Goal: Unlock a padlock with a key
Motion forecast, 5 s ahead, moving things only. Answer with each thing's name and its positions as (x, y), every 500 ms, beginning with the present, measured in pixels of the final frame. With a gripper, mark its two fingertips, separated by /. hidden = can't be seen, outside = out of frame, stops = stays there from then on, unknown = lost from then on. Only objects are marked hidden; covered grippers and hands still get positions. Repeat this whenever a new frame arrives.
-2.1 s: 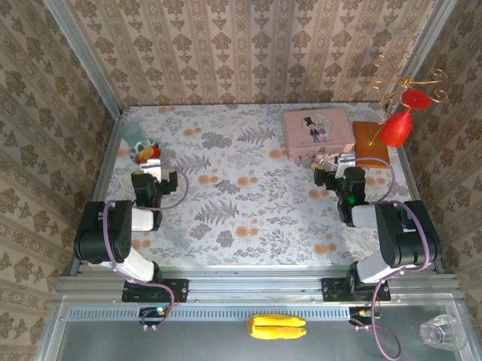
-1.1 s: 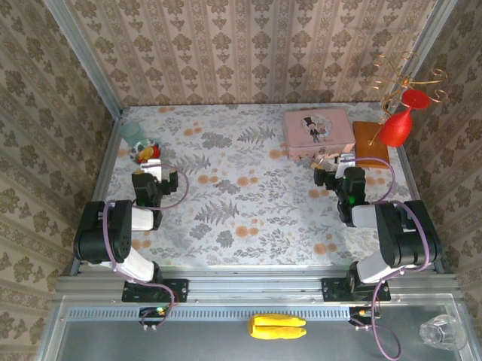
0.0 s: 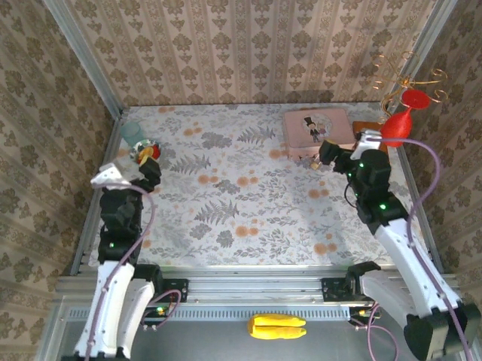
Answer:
robot's left gripper: (120, 168)/(145, 155) (178, 188)/(199, 182) (166, 189)/(194, 186) (144, 202)/(171, 193) (139, 206)/(165, 195) stops
robot's right gripper: (331, 141)/(361, 146) (320, 181)/(342, 193) (260, 179)/(283, 186) (217, 173)/(234, 175) (213, 177)/(226, 177) (216, 180)/(227, 180) (222, 183)/(229, 182) (226, 184)/(227, 184) (234, 188)/(235, 188) (220, 182)/(229, 183) (223, 190)/(233, 190)

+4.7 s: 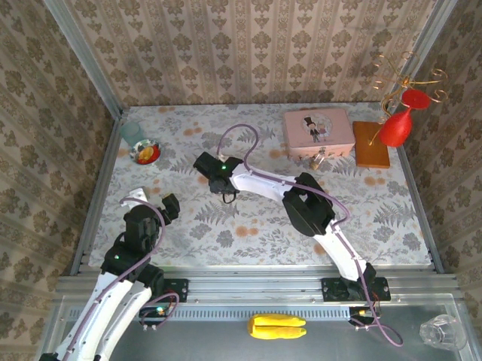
small silver key: hidden hidden hidden hidden hidden hidden (249, 191) (246, 200) (246, 201) hidden hidden
robot's left gripper: (142, 206)/(167, 194) (141, 206)/(167, 195) (141, 206)/(167, 195) (150, 203)/(175, 193) (184, 193)/(200, 188) (208, 188)/(220, 195) (240, 189)/(249, 205) (246, 192)/(251, 202) (248, 196)/(249, 199) (248, 193)/(248, 193) (258, 182)/(258, 183)
robot's right gripper: (220, 184)/(231, 184) (225, 191)/(232, 191) (230, 192)/(231, 192) (239, 193)/(240, 193) (229, 187)/(229, 187) (241, 175)/(242, 175) (253, 182)/(253, 182) (249, 192)/(250, 192) (248, 192)/(249, 192) (251, 191)/(256, 191) (298, 196)/(311, 197)

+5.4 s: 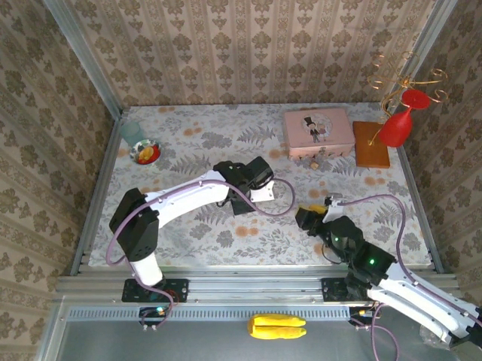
robot's left gripper: (246, 200)/(246, 201) (246, 211)/(246, 211) (249, 217)/(249, 218) (250, 222)/(250, 223) (249, 223)/(249, 224) (249, 222)/(249, 223) (242, 193)/(246, 205) (255, 190)/(257, 202) (260, 198)/(261, 211) (264, 204)/(264, 210) (264, 207)/(264, 208)
robot's right gripper: (301, 205)/(313, 205) (276, 215)/(286, 211) (260, 216)/(267, 210) (258, 218)/(261, 215) (257, 222)/(260, 218) (259, 221)/(260, 221) (272, 210)/(272, 210) (271, 205)/(271, 204) (268, 207)/(268, 207) stops

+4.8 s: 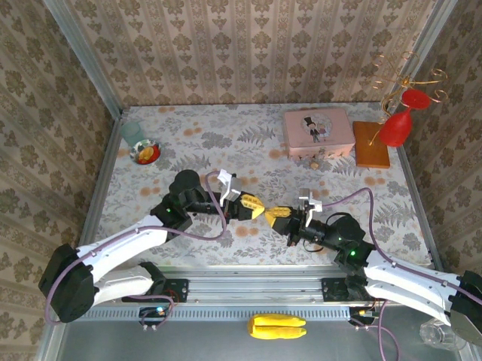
small silver key: (264, 210) (267, 208) (267, 214) (266, 214) (265, 214) (266, 212) (269, 208) (300, 196) (330, 197) (338, 200) (335, 203)
robot's left gripper: (264, 207)/(264, 208) (266, 203)/(266, 204) (267, 210)/(267, 211) (267, 210)/(267, 211) (266, 210)/(266, 210) (266, 211)/(266, 211) (265, 209)/(265, 211) (248, 166)/(253, 168) (289, 168)/(297, 170) (307, 160)/(318, 163) (310, 160)/(323, 164)
robot's right gripper: (267, 210)/(267, 209) (268, 214)/(275, 203) (265, 213)/(269, 206) (264, 215)/(268, 208) (265, 216)/(269, 210) (265, 215)/(267, 212) (266, 212)/(266, 212) (304, 195)/(304, 195) (341, 201)/(341, 201) (344, 205)/(345, 205) (340, 207)/(340, 207)

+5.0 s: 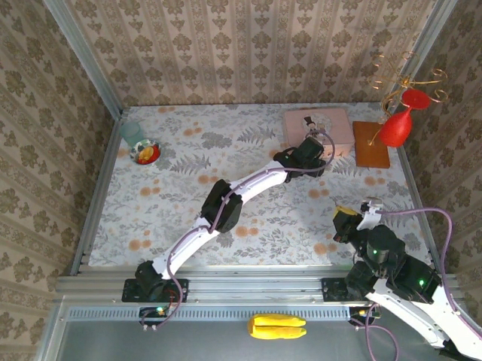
small silver key: (335, 203) (333, 204) (328, 207) (323, 209) (317, 209) (312, 208) (307, 207) (303, 207) (299, 206) (293, 206) (282, 207)
pink tin case: (319, 134) (315, 133) (296, 134) (276, 136) (258, 147) (240, 159) (226, 167) (224, 166) stops
robot's left gripper: (310, 160)/(323, 164) (314, 158)/(322, 160) (310, 158)/(314, 159) (279, 163)/(282, 164) (242, 176)/(245, 176) (238, 191)/(241, 191) (245, 194)/(250, 194) (238, 192)/(247, 193) (240, 195)/(248, 195) (245, 193)/(248, 192) (245, 191)/(247, 191)
robot's right gripper: (340, 207)/(340, 207) (338, 209)/(338, 209) (335, 211)/(335, 211) (328, 213)/(329, 213) (317, 212)/(317, 212) (311, 211)/(312, 211) (311, 211)/(311, 211) (307, 210)/(308, 210) (303, 209)/(303, 209) (298, 209)/(298, 209) (286, 211)/(287, 212)

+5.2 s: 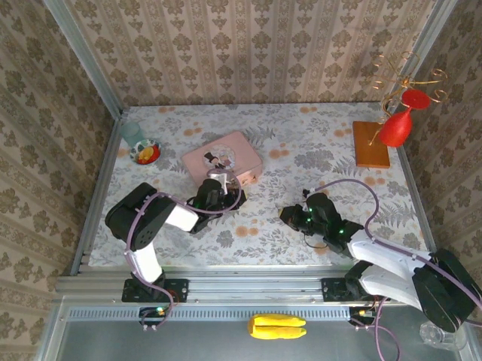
small silver key: (278, 208) (271, 213) (263, 211) (256, 212) (251, 210) (248, 205) (246, 203) stops
robot's right gripper: (281, 212)/(282, 212) (274, 212)/(274, 213) (267, 215)/(267, 215) (259, 213)/(259, 214) (254, 209)/(254, 210) (251, 208)/(251, 208) (249, 206)/(249, 206) stops

